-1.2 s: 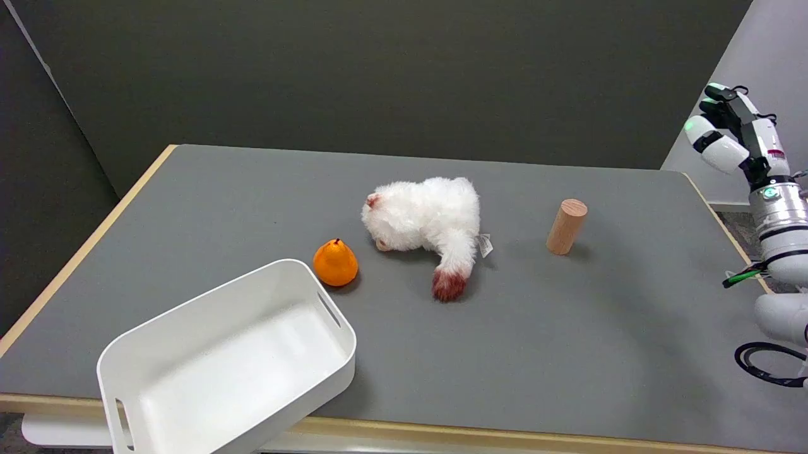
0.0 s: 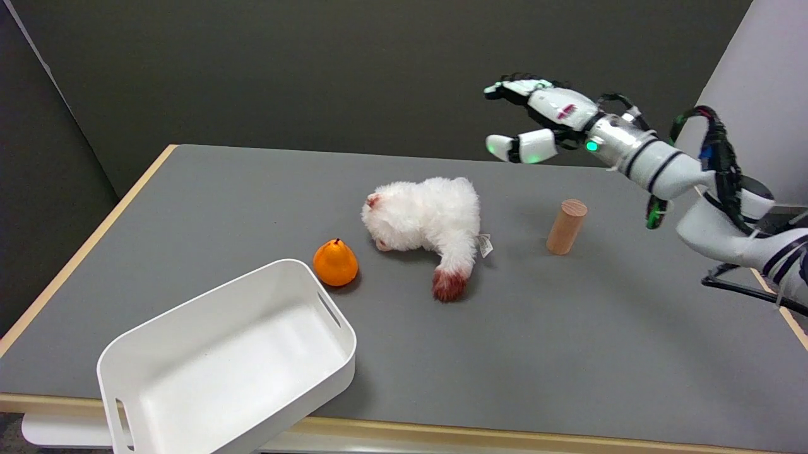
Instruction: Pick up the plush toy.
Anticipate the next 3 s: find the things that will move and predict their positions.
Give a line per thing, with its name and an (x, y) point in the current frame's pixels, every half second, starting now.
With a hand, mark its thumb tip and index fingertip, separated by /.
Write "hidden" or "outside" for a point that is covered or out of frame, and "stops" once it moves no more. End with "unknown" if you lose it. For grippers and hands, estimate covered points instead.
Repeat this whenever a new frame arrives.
white plush toy: (428, 224) (428, 224) (428, 224) (428, 226) (425, 234) (420, 228) (407, 181)
white robot hand: (489, 144)/(485, 91) (431, 163)/(437, 110) (402, 211)/(409, 151) (394, 228)/(403, 174) (403, 241)/(403, 191) (405, 235)/(397, 186) (394, 194)/(383, 132)

